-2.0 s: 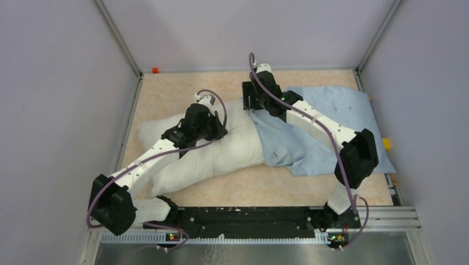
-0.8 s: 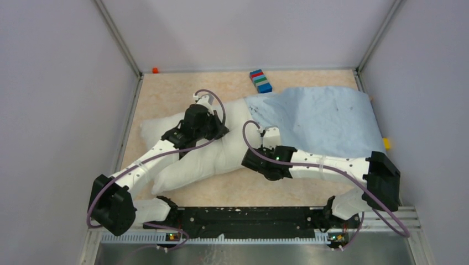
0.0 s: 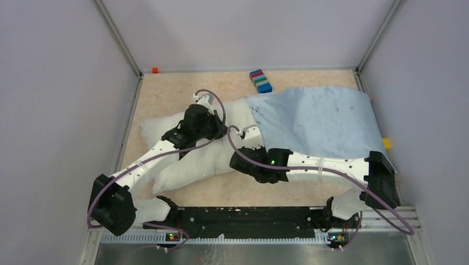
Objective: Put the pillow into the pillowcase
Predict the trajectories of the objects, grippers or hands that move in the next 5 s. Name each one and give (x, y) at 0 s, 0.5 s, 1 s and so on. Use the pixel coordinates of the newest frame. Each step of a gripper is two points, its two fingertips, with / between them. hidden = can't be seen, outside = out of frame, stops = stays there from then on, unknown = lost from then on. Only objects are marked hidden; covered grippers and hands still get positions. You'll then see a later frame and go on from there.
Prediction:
light blue pillowcase: (319, 129) (320, 129) (321, 130) (321, 137) (320, 140) (320, 141) (320, 141) (320, 141) (310, 137) stops
robot's left gripper: (229, 130)/(229, 130) (229, 130)/(229, 130) (229, 130)/(229, 130) (229, 130)/(229, 130) (230, 134)/(230, 134) (230, 136)/(230, 136) (230, 137)/(230, 137) (229, 137)/(229, 137) (230, 138)/(230, 138) (227, 132)/(231, 132) (203, 140)/(222, 144)
robot's right gripper: (253, 160)/(258, 159) (265, 157)/(273, 156) (273, 156)/(273, 156) (247, 167)/(247, 166) (240, 155)/(258, 149) (251, 104)/(272, 103) (256, 108)/(270, 106) (263, 103)/(264, 103) (230, 117)/(230, 117) (230, 111)/(245, 107) (245, 133)/(261, 127)

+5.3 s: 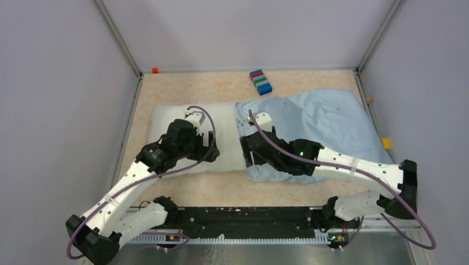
white pillow: (215, 138) (215, 138) (217, 139) (223, 150) (229, 153) (217, 145) (215, 143) (214, 143) (213, 143) (213, 138) (216, 135)
light blue pillowcase: (311, 135) (311, 134) (311, 132) (307, 124) (295, 111) (285, 109) (283, 108) (280, 108) (278, 106) stops
robot's left gripper: (198, 149)/(218, 153) (212, 152)/(213, 152) (216, 148)/(216, 148) (226, 145)/(226, 145) (223, 136)/(223, 136) (199, 103)/(219, 105) (211, 120)/(212, 120) (211, 119)/(211, 119) (210, 118)/(210, 118) (210, 110)/(210, 110) (212, 106)/(214, 106)
robot's right gripper: (244, 153)/(261, 147) (247, 179)/(265, 172) (253, 165)/(260, 163) (246, 129)/(246, 129) (228, 113)/(229, 113) (213, 101)/(213, 101) (208, 101)/(222, 97) (241, 106)/(256, 101) (256, 100)/(258, 99) (214, 132)/(214, 132) (215, 132)/(226, 126)

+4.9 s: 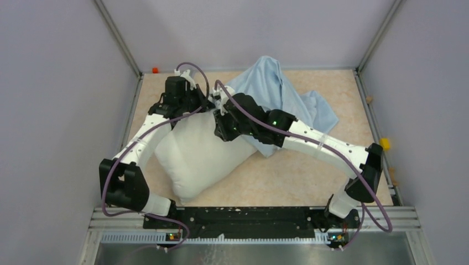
white pillow: (217, 135) (214, 134) (211, 133) (210, 130) (209, 131) (228, 135) (244, 138) (248, 134) (251, 130) (252, 127) (251, 124)
light blue pillowcase: (276, 105) (274, 101) (265, 95) (260, 92) (260, 93) (280, 121) (299, 139) (301, 131) (303, 123) (304, 119) (303, 115)
robot's left gripper: (214, 106)/(214, 106) (199, 93)/(217, 90) (199, 127)/(220, 128) (188, 133)/(209, 130) (205, 131)/(205, 131) (218, 122)/(218, 122) (235, 114)/(235, 114) (232, 106)/(250, 110) (206, 110)/(228, 115) (224, 108)/(224, 108) (224, 103)/(224, 103)
robot's right gripper: (214, 133)/(217, 131) (242, 140)/(258, 133) (251, 142)/(268, 136) (251, 130)/(264, 125) (244, 121)/(244, 121) (231, 133)/(231, 133) (238, 104)/(238, 104) (245, 102)/(246, 102) (245, 95)/(245, 95) (232, 102)/(235, 102) (235, 99)/(253, 95)

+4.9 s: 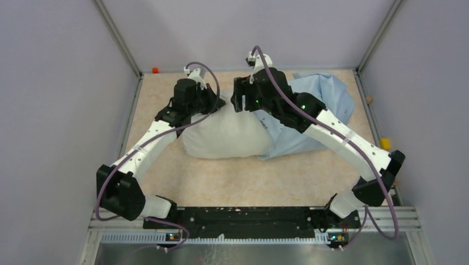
white pillow: (251, 124) (251, 124) (251, 124) (249, 126) (241, 138) (238, 140) (240, 140) (243, 137) (245, 133) (246, 132) (254, 137)
light blue pillowcase: (303, 116) (302, 114) (302, 113) (299, 114) (287, 124) (284, 121) (284, 122) (286, 120) (289, 116) (290, 115) (292, 120)
robot's left gripper: (224, 103)/(224, 103) (223, 102)/(223, 102) (223, 102)/(223, 102) (228, 106)/(228, 106) (215, 111)/(215, 111) (197, 110)/(211, 101) (181, 135)/(199, 130) (199, 143)/(205, 141) (206, 133)/(206, 133) (207, 132)/(207, 132) (215, 136)/(215, 135)
robot's right gripper: (232, 99)/(249, 95) (259, 128)/(277, 125) (268, 135)/(284, 134) (250, 109)/(250, 109) (222, 121)/(222, 121) (227, 104)/(227, 104) (228, 102)/(229, 102) (226, 108)/(240, 103) (248, 130)/(265, 124) (261, 143)/(272, 140) (228, 146)/(228, 146)

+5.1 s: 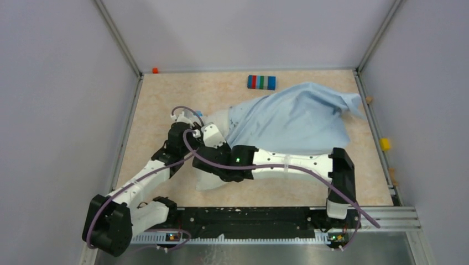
white pillow: (257, 138) (262, 143) (275, 125) (266, 122) (266, 122) (267, 122) (267, 122) (266, 122) (266, 123) (273, 123) (274, 118)
light blue pillowcase: (293, 122) (307, 133) (304, 97) (293, 92) (292, 91) (290, 89) (289, 88) (289, 89) (291, 92) (304, 98) (305, 95)
robot's left gripper: (218, 137)/(218, 136) (226, 138)/(226, 138) (218, 120)/(238, 118) (214, 124)/(235, 128) (231, 122)/(231, 122) (229, 121)/(229, 121) (228, 121)/(228, 121) (228, 121)/(228, 121) (224, 121)/(224, 121) (227, 111)/(230, 110) (208, 102)/(227, 101)
robot's right gripper: (223, 156)/(223, 155) (237, 125)/(238, 125) (240, 87)/(240, 87) (232, 91)/(233, 91) (229, 97)/(236, 95) (257, 103)/(276, 97) (272, 129)/(288, 124) (283, 120)/(291, 119) (243, 135)/(243, 134) (243, 129)/(243, 128) (238, 115)/(242, 114)

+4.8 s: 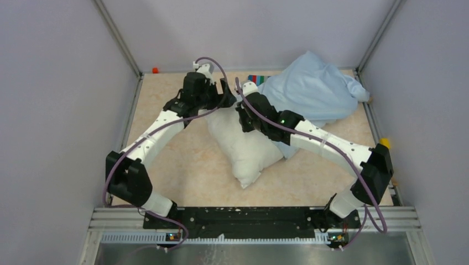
white pillow: (274, 119) (273, 117) (271, 119) (269, 119) (268, 118) (273, 116) (277, 110) (270, 106) (263, 108) (265, 109) (258, 107)
light blue pillowcase: (308, 96) (301, 95) (300, 95) (299, 95) (300, 95) (305, 99) (299, 91) (292, 87) (288, 93) (291, 84) (279, 77)
robot's left gripper: (217, 101)/(235, 99) (206, 130)/(223, 129) (225, 154)/(237, 152) (233, 152)/(233, 152) (232, 152)/(232, 152) (236, 147)/(236, 147) (245, 138)/(252, 137) (219, 137)/(238, 138) (225, 129)/(238, 132) (253, 123)/(253, 123) (220, 115)/(220, 115)
robot's right gripper: (240, 120)/(241, 120) (239, 115)/(253, 110) (272, 136)/(291, 132) (270, 143)/(289, 139) (282, 130)/(283, 129) (237, 140)/(237, 140) (232, 94)/(233, 93) (215, 104)/(215, 104) (210, 97)/(210, 97) (220, 89)/(220, 88) (220, 96)/(234, 91)

